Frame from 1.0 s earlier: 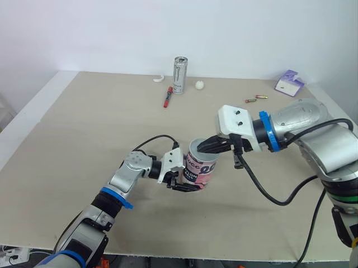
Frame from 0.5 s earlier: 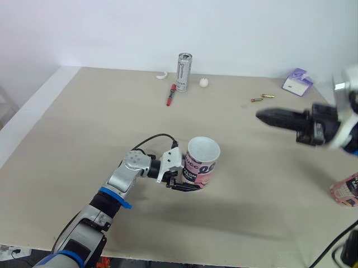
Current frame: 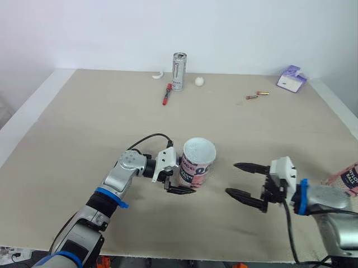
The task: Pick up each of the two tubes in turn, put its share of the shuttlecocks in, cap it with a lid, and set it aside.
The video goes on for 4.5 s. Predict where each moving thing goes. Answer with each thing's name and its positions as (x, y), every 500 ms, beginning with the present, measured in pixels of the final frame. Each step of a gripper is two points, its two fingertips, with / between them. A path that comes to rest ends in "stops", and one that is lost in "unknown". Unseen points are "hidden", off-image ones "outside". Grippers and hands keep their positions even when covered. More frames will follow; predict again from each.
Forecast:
pink shuttlecock tube with white lid: (196, 164) (196, 163) (196, 162) (195, 161) (193, 160) (213, 158) (291, 146) (307, 146) (307, 149) (307, 150)
left gripper: (196, 191)/(196, 160) (189, 191)/(189, 161) (182, 190)/(182, 162) (176, 190)/(176, 162) (178, 189)/(177, 162) (178, 189)/(178, 162) (181, 190)/(181, 162) (182, 188)/(181, 160) (183, 184)/(181, 157) (183, 182)/(180, 156)
right gripper: (225, 190)/(233, 165) (210, 188)/(218, 163) (195, 185)/(204, 162) (181, 183)/(191, 160) (177, 180)/(187, 159) (194, 174)/(207, 157) (266, 151)/(288, 146) (278, 157)/(304, 156) (275, 171)/(302, 170) (273, 179)/(302, 179)

